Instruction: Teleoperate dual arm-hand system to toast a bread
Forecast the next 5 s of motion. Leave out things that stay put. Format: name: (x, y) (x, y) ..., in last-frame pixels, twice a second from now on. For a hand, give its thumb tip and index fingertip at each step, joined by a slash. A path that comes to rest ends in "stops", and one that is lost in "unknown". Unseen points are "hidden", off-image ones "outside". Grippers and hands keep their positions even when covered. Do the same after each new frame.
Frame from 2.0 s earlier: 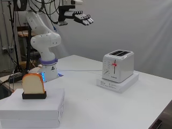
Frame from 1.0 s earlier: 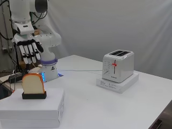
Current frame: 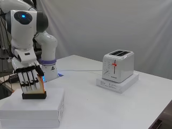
slice of bread: (33, 85) (33, 85) (47, 74) (61, 63) (89, 53) (126, 44) (127, 48) (125, 47) (124, 46) stops
five-fingered robot hand: (42, 75)/(38, 88) (45, 73)/(44, 83) (54, 64)/(56, 69) (64, 55)/(69, 56) (88, 47)/(95, 47) (120, 39)/(130, 42) (121, 43)/(130, 45) (118, 42)/(128, 44) (118, 41)/(127, 43) (117, 41)/(127, 42) (117, 40)/(126, 42)

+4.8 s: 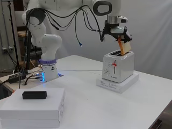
slice of bread: (124, 45) (124, 45) (123, 45) (122, 45) (121, 47) (121, 49) (122, 52) (122, 53) stops
five-fingered robot hand: (117, 41)/(126, 42) (116, 40)/(126, 42) (116, 39)/(125, 41) (114, 40)/(124, 42) (113, 42)/(124, 44) (116, 47)/(127, 49) (119, 52)/(130, 54) (119, 58)/(131, 61) (114, 58)/(127, 57) (111, 57)/(123, 54) (111, 70)/(121, 71)

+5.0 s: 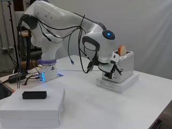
slice of bread: (122, 53) (122, 53) (122, 53) (122, 53) (122, 54) (122, 55) (122, 55) (122, 56) (122, 57) (122, 59) hidden
red toaster lever: hidden hidden hidden hidden (114, 66) hidden hidden hidden hidden hidden (117, 72)
five-fingered robot hand: (111, 70)/(121, 71) (114, 71)/(124, 73) (111, 70)/(121, 71) (111, 71)/(121, 72) (110, 78)/(121, 79) (111, 78)/(123, 79) (115, 71)/(128, 71) (114, 75)/(126, 76) (113, 79)/(124, 81) (114, 79)/(125, 81) (123, 61)/(135, 64)

